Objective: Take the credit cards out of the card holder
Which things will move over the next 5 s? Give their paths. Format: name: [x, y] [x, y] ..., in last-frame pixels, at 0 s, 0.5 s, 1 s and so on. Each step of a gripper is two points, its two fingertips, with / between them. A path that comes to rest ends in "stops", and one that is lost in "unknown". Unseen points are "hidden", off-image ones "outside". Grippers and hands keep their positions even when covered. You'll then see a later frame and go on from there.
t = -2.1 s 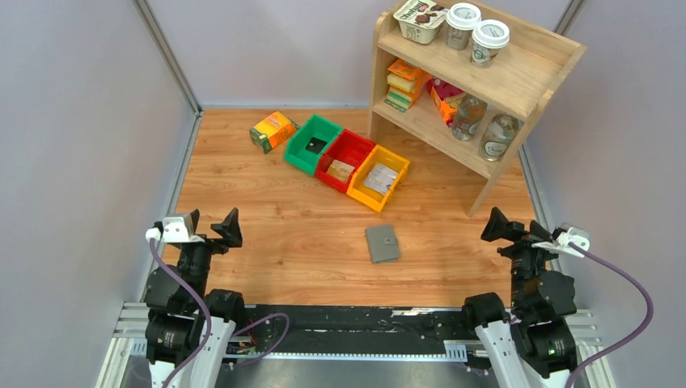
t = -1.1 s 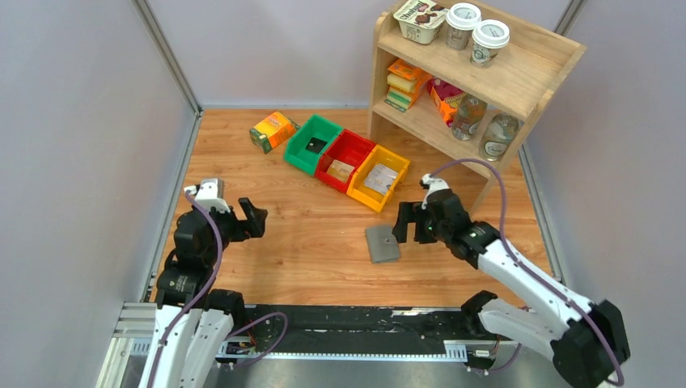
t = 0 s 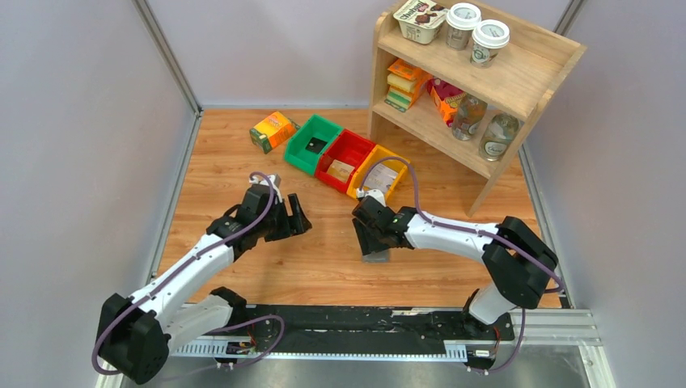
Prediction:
grey card holder: [375, 244] [375, 244] [375, 244] [376, 244] [376, 243] [374, 244] [369, 244] [367, 244] [366, 244] [365, 244] [358, 242]
robot's left gripper: [289, 231]/[311, 225] [314, 233]/[333, 229] [334, 233]/[353, 229] [352, 241]/[368, 237] [367, 239]/[368, 239] [361, 241]/[361, 241] [357, 240]/[357, 240] [355, 241]/[355, 241] [354, 241]/[354, 241] stops
robot's right gripper: [365, 248]/[382, 242] [371, 240]/[380, 237] [376, 239]/[383, 238] [379, 238]/[383, 238] [380, 238]/[382, 238] [385, 238]/[385, 238] [376, 237]/[383, 236] [368, 240]/[377, 238] [367, 240]/[377, 239] [367, 239]/[372, 238] [367, 236]/[370, 236]

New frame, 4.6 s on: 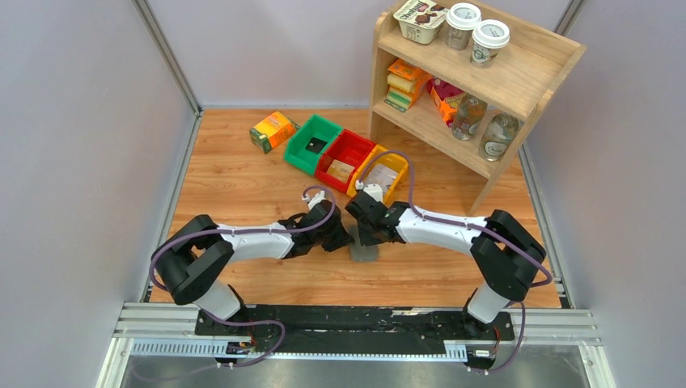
grey card holder: [363, 243] [356, 242] [355, 241] [355, 241] [355, 241] [355, 241] [350, 239] stops
robot's left gripper: [351, 239]/[351, 239] [345, 238]/[345, 238] [342, 238]/[342, 238] [343, 238]/[343, 238] [343, 239]/[343, 239] [342, 239]/[342, 239] [338, 236]/[338, 235] [313, 229]/[335, 226] [287, 238]/[311, 238] [283, 225]/[309, 229] [276, 223]/[305, 224]
robot's right gripper: [367, 239]/[370, 238] [379, 237]/[381, 236] [366, 233]/[375, 232] [352, 240]/[359, 238] [357, 238]/[360, 237] [364, 236]/[364, 236] [375, 234]/[387, 232] [381, 237]/[411, 235] [374, 252]/[401, 243] [371, 238]/[402, 228] [350, 225]/[379, 216]

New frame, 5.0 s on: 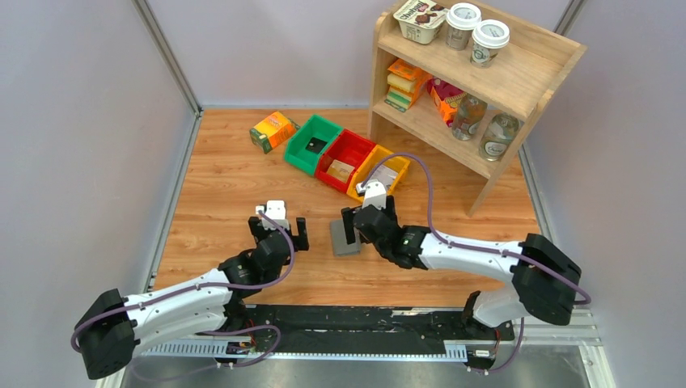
grey card holder: [345, 237] [345, 237] [348, 237] [348, 237] [346, 237] [345, 245] [351, 244] [357, 247] [363, 247] stops
robot's left gripper: [274, 224]/[303, 224] [279, 221]/[308, 223] [304, 220]/[331, 226] [325, 226]/[352, 230] [333, 224]/[360, 228] [331, 226]/[351, 227] [319, 233]/[331, 232] [314, 248]/[325, 247] [325, 251]/[326, 251] [327, 242]/[329, 242] [322, 241]/[338, 239]
robot's right gripper: [349, 225]/[377, 217] [356, 232]/[373, 228] [371, 234]/[372, 234] [368, 236]/[368, 236] [364, 234]/[364, 234] [365, 233]/[365, 233] [370, 230]/[370, 230] [383, 228]/[383, 228] [380, 231]/[394, 234] [370, 228]/[391, 228] [357, 247]/[375, 244]

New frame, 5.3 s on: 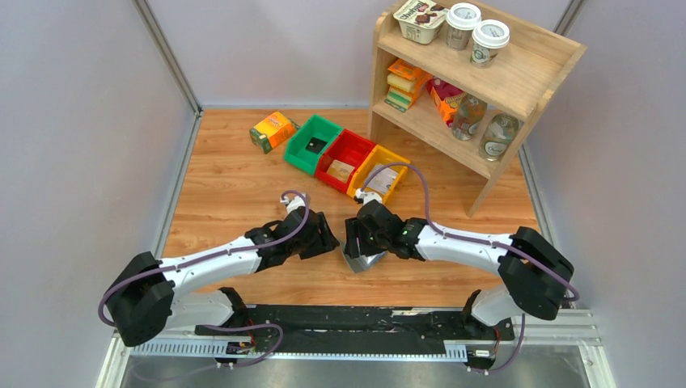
grey card holder: [364, 252] [363, 254] [362, 255] [362, 255] [357, 253] [345, 241] [345, 243] [347, 244] stops
robot's left gripper: [322, 248]/[338, 242] [323, 256]/[335, 249] [329, 251]/[333, 249] [323, 252]/[335, 244] [335, 247]/[335, 247] [319, 236]/[319, 236] stops
robot's right gripper: [347, 251]/[363, 246] [345, 254]/[362, 249] [345, 253]/[361, 249] [346, 254]/[362, 249] [346, 253]/[362, 249] [347, 239]/[370, 235] [346, 238]/[369, 234] [343, 243]/[364, 239] [326, 249]/[343, 244] stops

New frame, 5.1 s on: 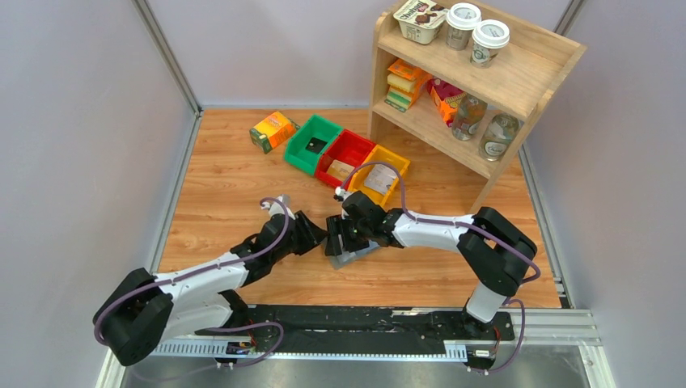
robot's right gripper: [327, 253]/[343, 248] [330, 253]/[345, 249] [347, 237]/[366, 233] [355, 245]/[377, 241] [354, 243]/[378, 238] [355, 243]/[376, 239] [353, 245]/[372, 241] [343, 242]/[360, 237] [345, 239]/[370, 233] [349, 241]/[373, 234] [347, 246]/[368, 239]

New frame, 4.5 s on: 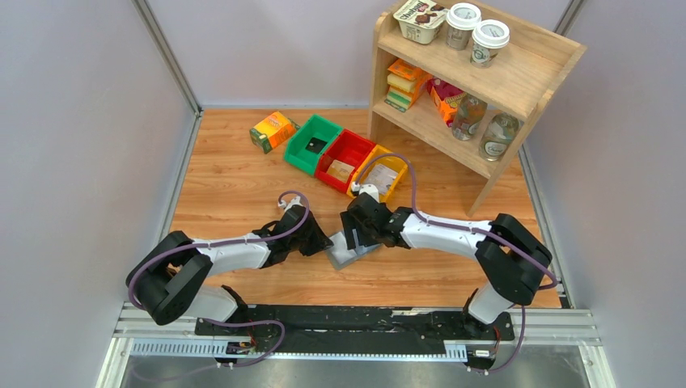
grey card holder: [352, 245] [351, 246] [346, 247] [337, 247] [326, 246] [318, 243] [315, 241] [314, 241] [329, 246] [337, 251] [344, 254]
robot's left gripper: [330, 244]/[332, 243] [330, 244]/[332, 243] [330, 244]/[332, 243] [316, 240]/[319, 238] [305, 240]/[309, 238] [297, 249]/[301, 247] [293, 241]/[297, 239] [294, 234]/[297, 232] [315, 241]/[315, 241] [314, 242]/[315, 241] [309, 243]/[314, 242]
robot's right gripper: [349, 241]/[373, 235] [347, 246]/[368, 239] [336, 248]/[357, 239] [330, 250]/[350, 241] [320, 253]/[338, 245] [306, 252]/[322, 245] [309, 246]/[325, 240] [325, 245]/[338, 242] [354, 234]/[367, 233] [346, 238]/[360, 235] [352, 268]/[366, 264]

